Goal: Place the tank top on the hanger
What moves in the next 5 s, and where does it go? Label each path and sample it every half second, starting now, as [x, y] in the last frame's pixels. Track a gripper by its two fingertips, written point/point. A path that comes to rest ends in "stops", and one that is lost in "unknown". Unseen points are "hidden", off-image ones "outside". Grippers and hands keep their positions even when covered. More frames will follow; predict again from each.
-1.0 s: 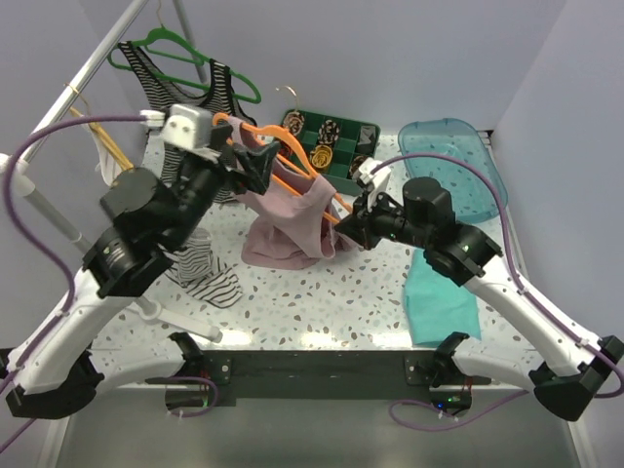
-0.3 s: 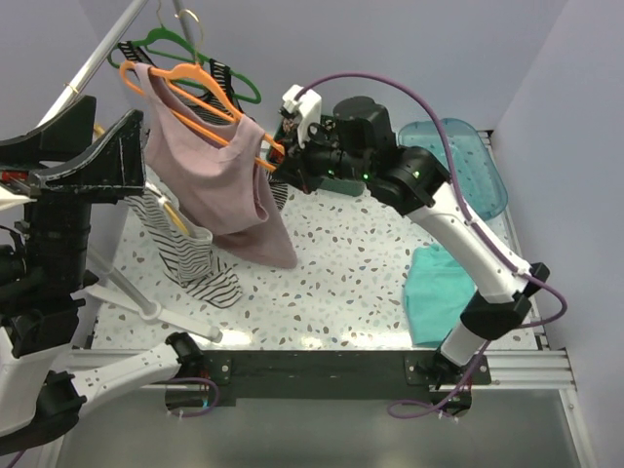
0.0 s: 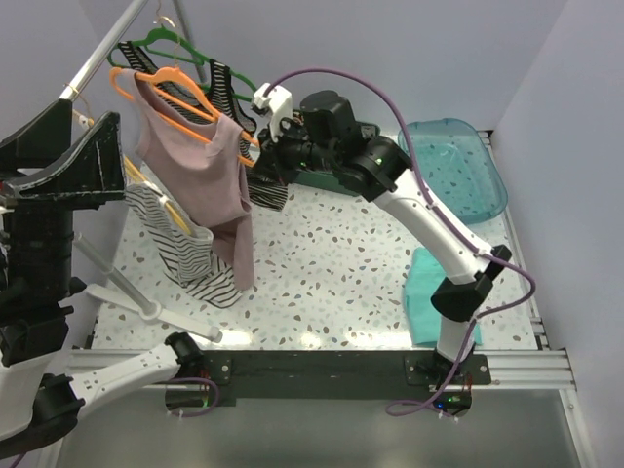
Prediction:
orange hanger: [182, 108] [150, 125] [133, 116] [129, 114] [127, 117] [126, 119] [135, 122] [145, 126] stops
pink tank top: [195, 175] [181, 182] [174, 178] [168, 174] [164, 174] [163, 174] [166, 174] stops
robot's left gripper: [69, 94]/[115, 106] [37, 91]/[84, 101] [112, 92]/[163, 103] [148, 93]/[199, 104] [148, 94]/[199, 105] [151, 95]/[201, 106] [149, 95]/[200, 106] [173, 91]/[223, 102] [246, 108]/[290, 123] [307, 205]/[338, 219] [292, 252]/[323, 264]
robot's right gripper: [255, 167]/[255, 167] [221, 174]/[221, 173] [208, 169]/[208, 168] [199, 167]/[199, 167] [198, 171]/[198, 170] [198, 172]/[199, 171] [200, 174]/[203, 171] [214, 181]/[236, 153] [321, 203]/[358, 191] [374, 238]/[412, 236] [368, 244]/[401, 244]

